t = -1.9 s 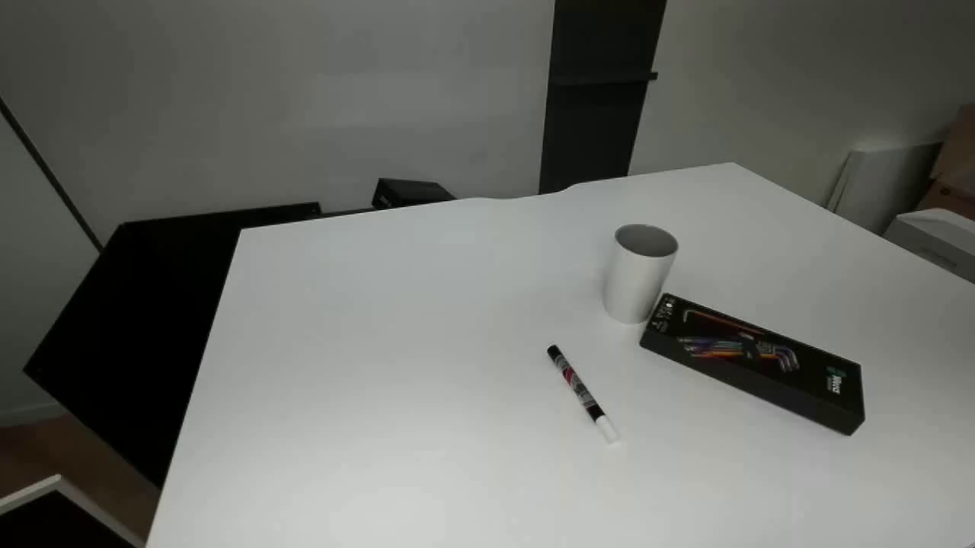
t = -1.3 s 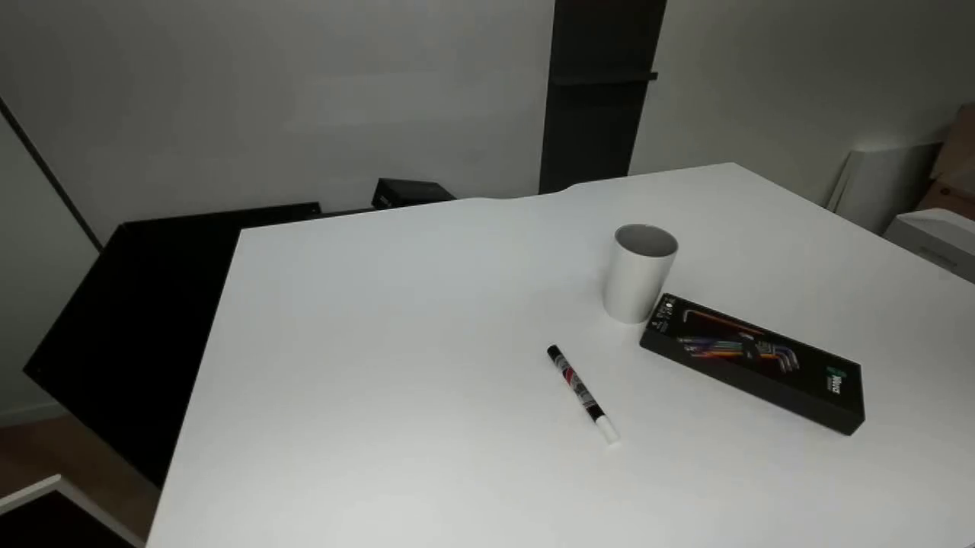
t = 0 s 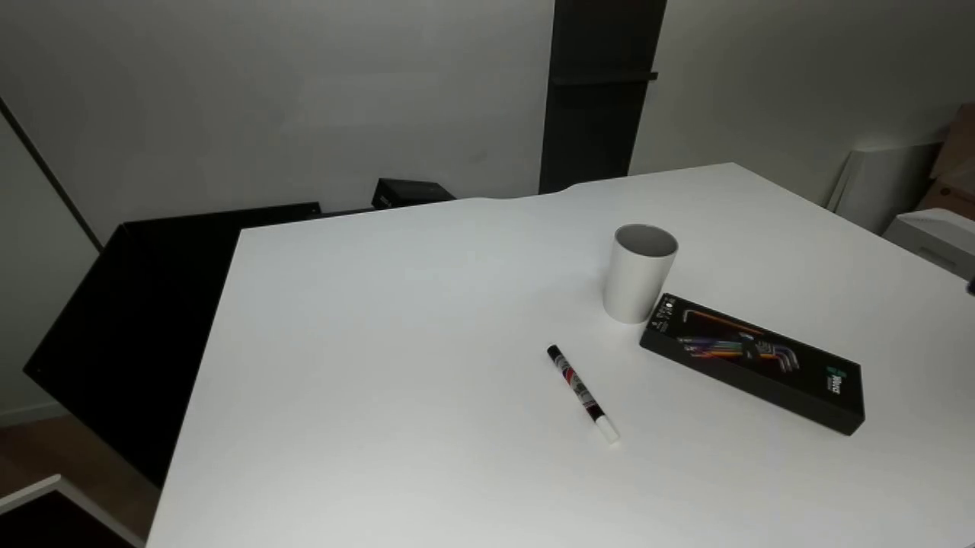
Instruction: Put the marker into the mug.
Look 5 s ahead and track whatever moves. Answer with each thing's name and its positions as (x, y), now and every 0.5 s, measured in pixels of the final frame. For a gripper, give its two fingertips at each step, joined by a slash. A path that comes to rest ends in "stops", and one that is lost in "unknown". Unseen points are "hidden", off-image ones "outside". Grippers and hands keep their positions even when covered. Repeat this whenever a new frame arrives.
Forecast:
gripper: outside (959, 181)/(897, 229) (893, 209)/(836, 250) (799, 239)/(729, 276) (734, 276)/(661, 311) (726, 273)/(656, 309) (681, 289)/(618, 325) (651, 307)/(592, 340) (635, 325)/(576, 352) (630, 353)/(565, 380) (631, 384)/(566, 412)

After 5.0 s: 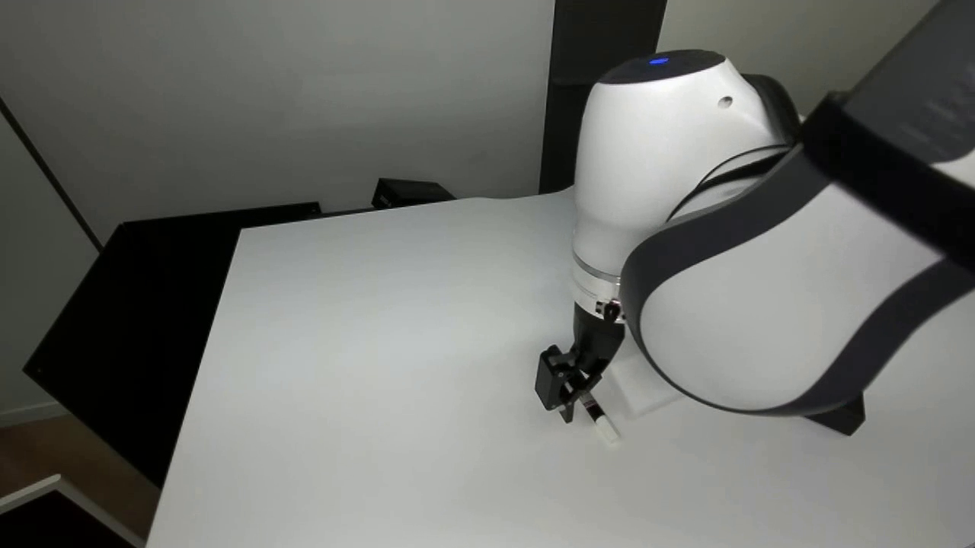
black marker with white cap: (583, 394) (583, 394) (587, 393) (592, 392) (615, 361) (634, 287) (652, 212) (664, 149) (681, 149) (702, 176) (697, 185)
gripper: (631, 384)/(566, 412) (631, 392)/(568, 417) (627, 403)/(577, 419) (610, 407)/(587, 413) (635, 379)/(615, 383) (647, 310)/(624, 311) (665, 221)/(639, 215) (670, 153)/(648, 137) (684, 158)/(666, 138) (708, 189)/(691, 170) (702, 197)/(687, 177)

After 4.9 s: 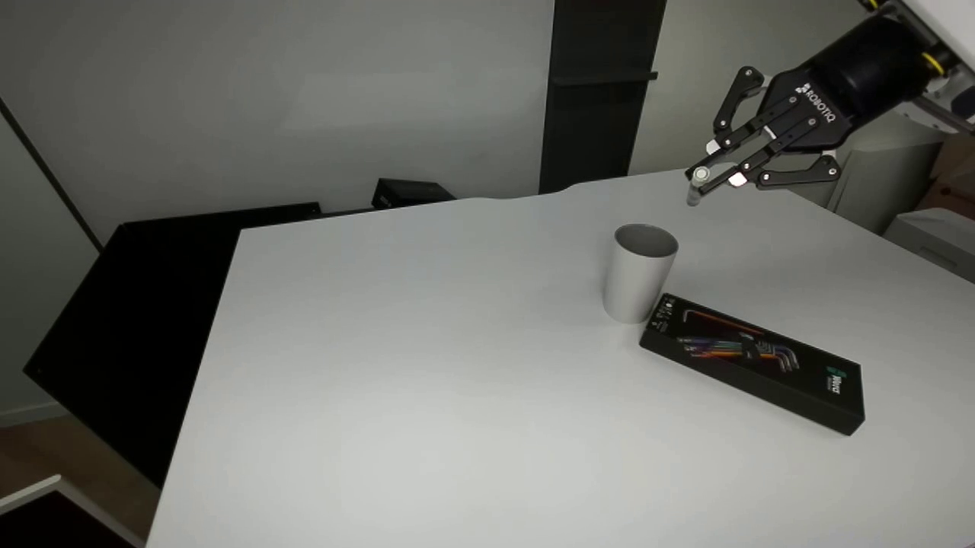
black marker with white cap: (698, 186) (689, 177) (682, 177) (681, 176) (681, 176) (681, 175) (680, 176) (673, 183) (666, 187) (659, 202) (658, 219)
gripper: (703, 198)/(688, 178) (695, 188)/(682, 167) (686, 187)/(674, 166) (686, 185)/(674, 165) (686, 183)/(674, 163) (686, 183)/(674, 162) (686, 184)/(674, 164) (680, 192)/(668, 172) (670, 194)/(659, 175) (662, 211)/(652, 193) (660, 227)/(650, 209)

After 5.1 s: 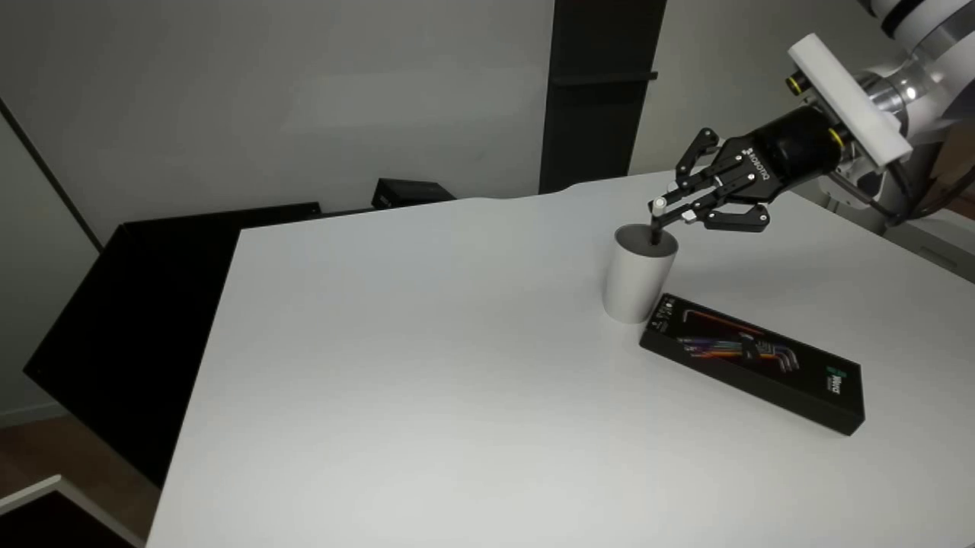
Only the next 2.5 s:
black marker with white cap: (658, 221) (656, 232) (640, 269) stops
gripper: (660, 228)/(650, 210) (660, 236)/(650, 218) (665, 241)/(642, 200) (676, 238)/(631, 183) (716, 202)/(650, 161) (750, 157)/(682, 142)

